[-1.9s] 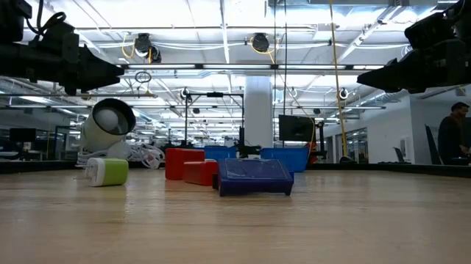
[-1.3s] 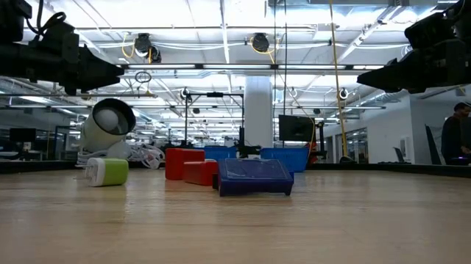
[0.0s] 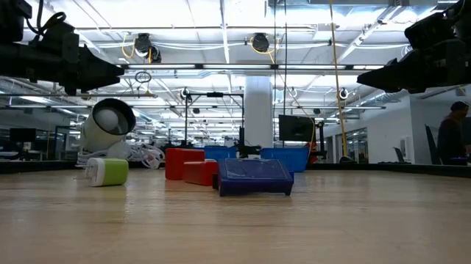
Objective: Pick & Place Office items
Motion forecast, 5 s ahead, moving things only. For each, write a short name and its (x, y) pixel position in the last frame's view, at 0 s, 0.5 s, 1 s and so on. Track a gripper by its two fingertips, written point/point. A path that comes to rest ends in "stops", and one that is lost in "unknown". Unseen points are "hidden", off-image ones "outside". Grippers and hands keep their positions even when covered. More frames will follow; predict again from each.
robot's right gripper: (365, 104)/(360, 105) (365, 104)/(360, 105) (365, 104)/(360, 105) (365, 104)/(360, 104) (363, 96)/(359, 97) outside/(380, 8) (356, 38)/(352, 48) (332, 44)/(330, 55) (289, 26)/(287, 38) outside (199, 46)/(209, 59)

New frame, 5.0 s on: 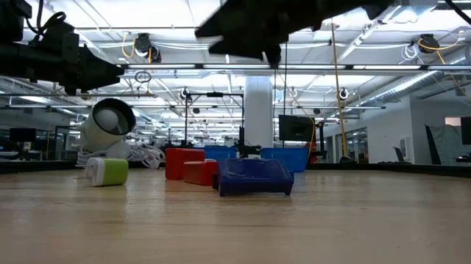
pale gray charger: (280, 177) (280, 177) (280, 177) (280, 177) (280, 174) (280, 173) (282, 174) (288, 178) (278, 176) (268, 175) (255, 137)
robot's right gripper: (199, 46)/(209, 59) (226, 132)/(242, 133) (257, 163)/(268, 155) (273, 164)/(284, 153) (289, 164)/(301, 150) (265, 155)/(282, 152) (260, 166)/(278, 163) (267, 185)/(282, 181) (262, 181)/(278, 179) (264, 181)/(275, 178) (256, 156)/(265, 154)

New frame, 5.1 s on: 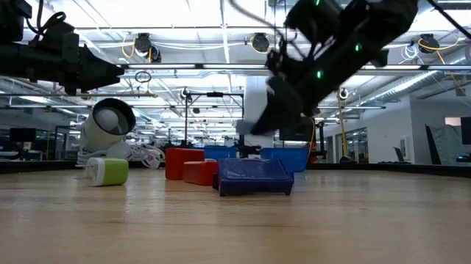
pale gray charger: (252, 129) (252, 86) (249, 82) (241, 80) (239, 76) (238, 75) (238, 74) (238, 74) (238, 74) (236, 72) (225, 64)
robot's left gripper: (121, 80)/(125, 72) (121, 80)/(125, 72) (125, 75)/(124, 52) (136, 82)/(135, 52) (171, 77)/(174, 43) (215, 77)/(225, 45) (233, 84)/(246, 54) (236, 80)/(244, 58) (236, 79)/(243, 62) (237, 77)/(242, 63) (228, 50)/(232, 41)
robot's right gripper: (254, 139)/(263, 138) (252, 92)/(259, 92) (250, 93)/(256, 91) (240, 88)/(247, 86) stops

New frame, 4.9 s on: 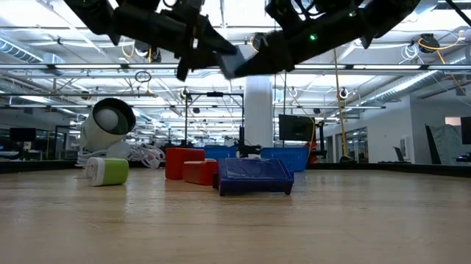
pale gray charger: (230, 62) (202, 69) (206, 104) (214, 132) hidden hidden hidden hidden hidden hidden hidden
robot's left gripper: (232, 60)/(236, 50) (203, 63)/(209, 62) (208, 102)/(215, 102) (216, 129)/(222, 128) (218, 136)/(225, 134) (215, 137)/(227, 135) (208, 101)/(218, 98) (169, 80)/(175, 77) (153, 67)/(155, 62) (142, 59)/(143, 55) (134, 52)/(135, 47)
robot's right gripper: (237, 82)/(244, 80) (233, 78)/(238, 83) (234, 82)/(238, 87) (253, 87)/(256, 93) (259, 85)/(261, 91) (259, 85)/(261, 91) (259, 85)/(261, 91) (259, 85)/(261, 92) (258, 83)/(262, 90) (258, 82)/(262, 87) (266, 67)/(271, 73)

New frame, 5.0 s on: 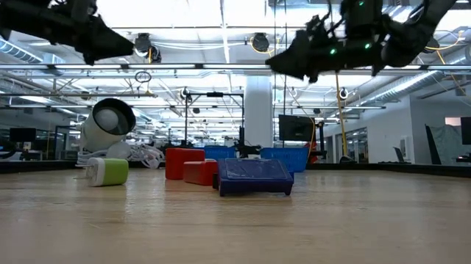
tall red charger block: (185, 164) (185, 164) (185, 164) (185, 164) (185, 164) (185, 164) (185, 164) (185, 164) (184, 164) (190, 150) (222, 84)
robot's left gripper: (134, 52)/(135, 47) (110, 43)/(109, 34) (135, 67)/(132, 53) (169, 96)/(172, 88) (177, 150)/(186, 150) (173, 167)/(183, 173) (181, 142)/(192, 133) (171, 152)/(187, 148) (172, 163)/(187, 165) (180, 161)/(186, 162) (218, 87)/(224, 80)
robot's right gripper: (266, 67)/(271, 73) (318, 39)/(318, 50) (329, 50)/(321, 61) (326, 82)/(317, 89) (325, 86)/(316, 93) (325, 86)/(316, 93) (325, 87)/(316, 93) (325, 87)/(316, 93) (324, 84)/(315, 90) (324, 84)/(315, 90) (319, 75)/(311, 83)

